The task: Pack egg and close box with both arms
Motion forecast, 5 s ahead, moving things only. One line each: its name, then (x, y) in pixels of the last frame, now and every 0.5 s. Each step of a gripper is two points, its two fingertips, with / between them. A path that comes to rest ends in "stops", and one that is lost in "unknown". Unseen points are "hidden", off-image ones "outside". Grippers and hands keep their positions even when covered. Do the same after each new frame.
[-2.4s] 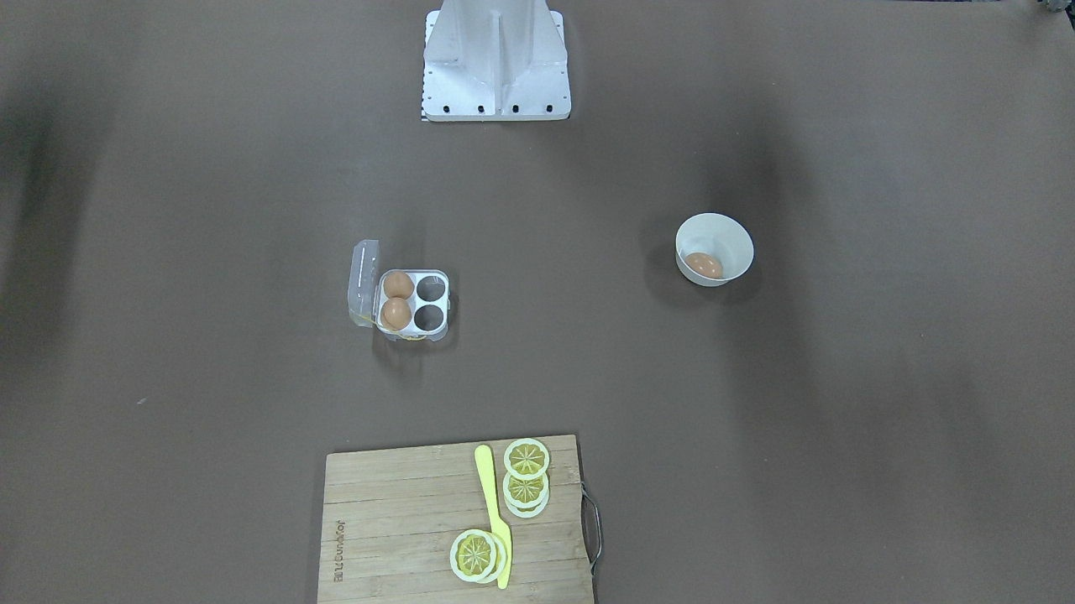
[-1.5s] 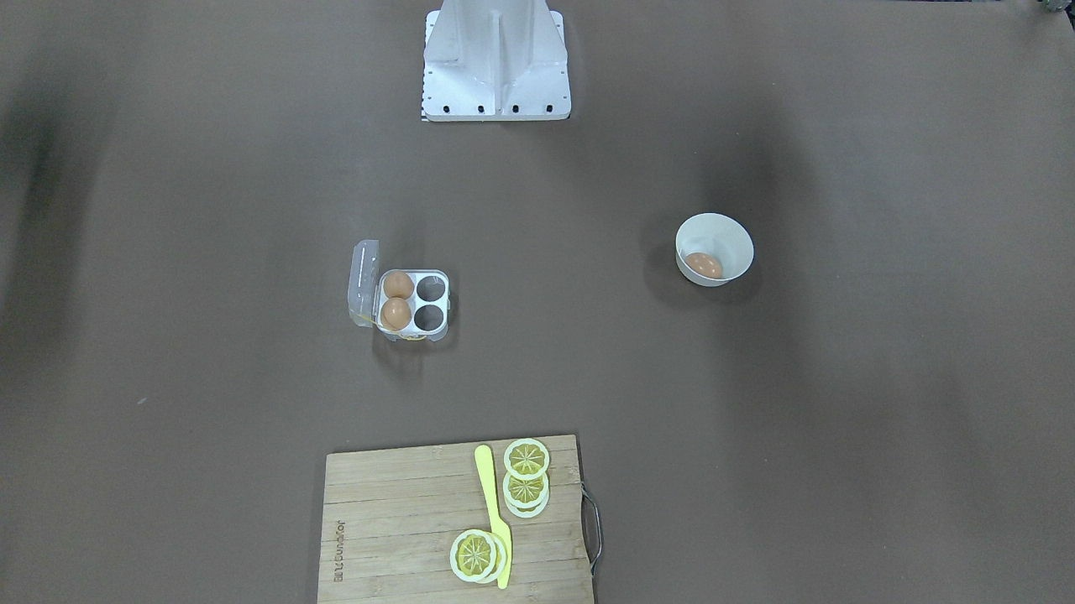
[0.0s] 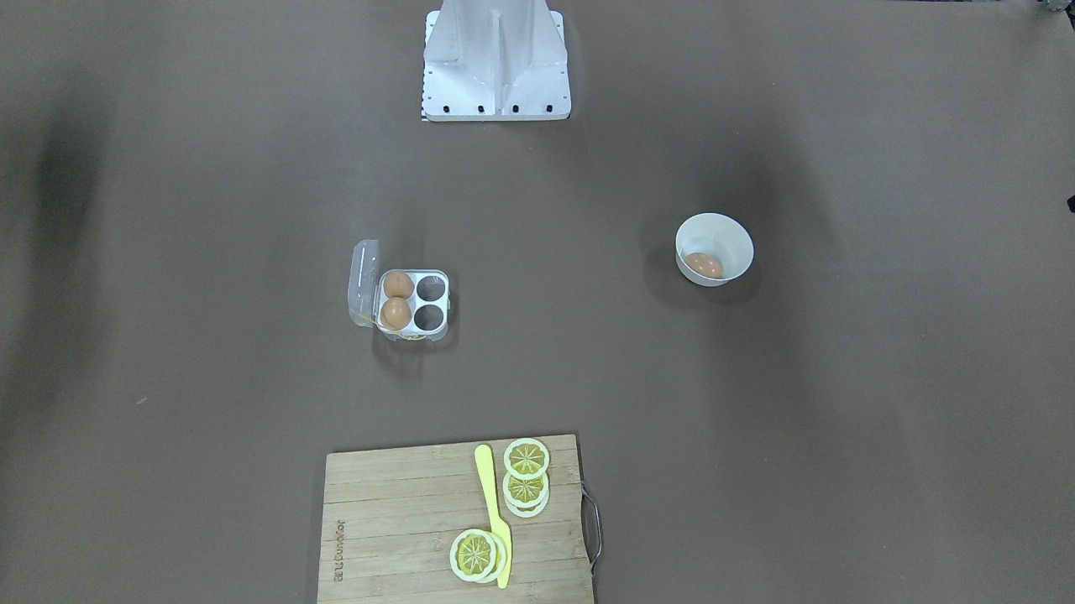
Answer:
robot's left gripper: outside/(1073, 210) (1027, 259)/(969, 243) (883, 262)/(829, 264) (780, 241)/(734, 258) (742, 227)/(700, 250) (734, 228)/(698, 249) (731, 233)/(698, 253) (729, 235)/(695, 255) (725, 238)/(691, 258) (731, 245)/(697, 265) (730, 248)/(699, 267)

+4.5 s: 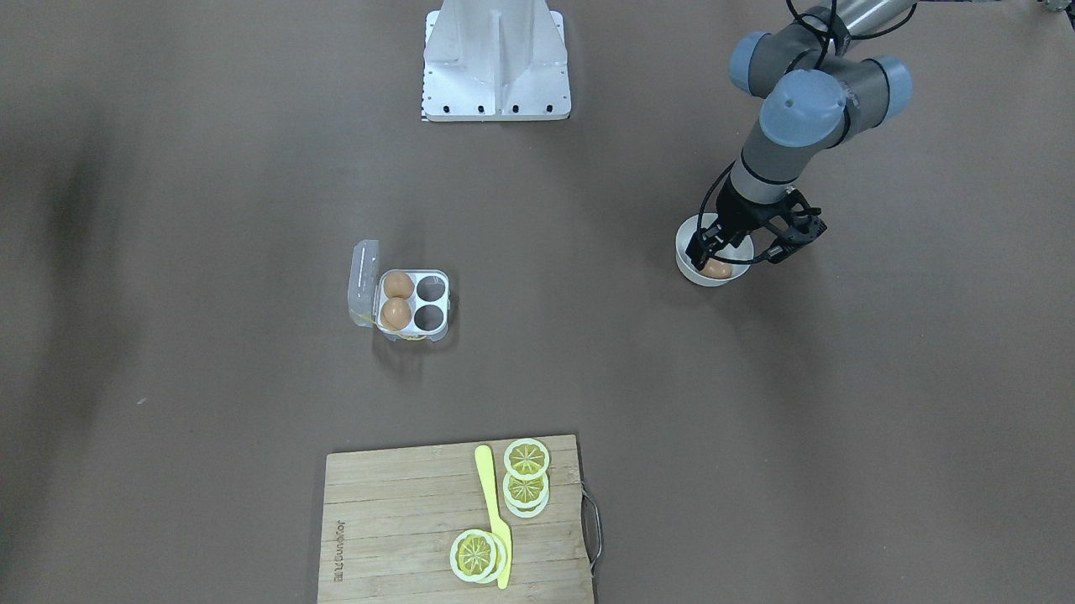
brown egg: (716, 267) (720, 264) (720, 263) (713, 264) (686, 265) (642, 267) (584, 270) (506, 278) (439, 285) (427, 285) (423, 285)
robot's left gripper: (730, 245)/(697, 265) (730, 248)/(699, 267) (725, 252)/(703, 266) (720, 250)/(699, 262) (705, 251)/(680, 255) (653, 268)/(626, 261) (595, 269)/(568, 259) (519, 283)/(493, 267) (451, 293)/(425, 274) (438, 296)/(413, 277) (436, 290)/(411, 272)

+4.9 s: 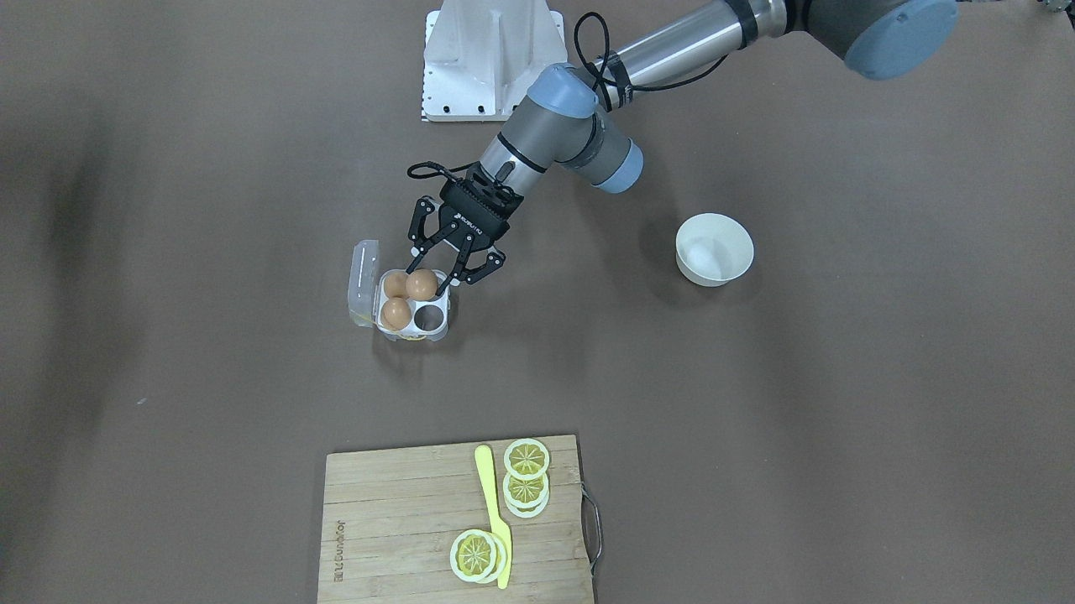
robot's left gripper: (436, 291)/(411, 273) (436, 290)/(411, 271) (437, 290)/(412, 271) (448, 293)/(407, 262) (447, 291)/(403, 257) (440, 282)/(413, 263) (445, 272)/(445, 272) (595, 278)/(595, 278) (854, 289)/(813, 282) (1025, 288)/(968, 273) (1031, 282)/(975, 267)
robot's right gripper: outside outside outside outside outside outside (7, 258)/outside (106, 255)/(40, 270) (223, 260)/(160, 267) (367, 250)/(326, 255) (462, 241)/(462, 241)

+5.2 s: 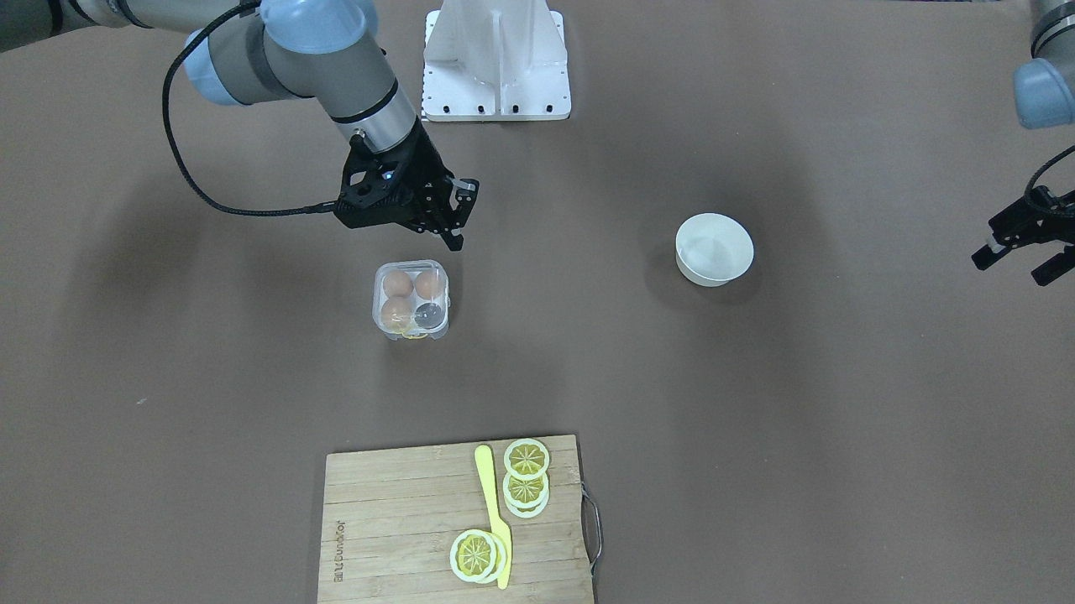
robot's left gripper: (1033, 281)/(977, 266) outside/(1023, 259) outside outside outside outside stops
robot's right gripper: (457, 247)/(457, 247) (351, 297)/(330, 296) (170, 325)/(94, 326) outside outside outside outside outside outside outside outside

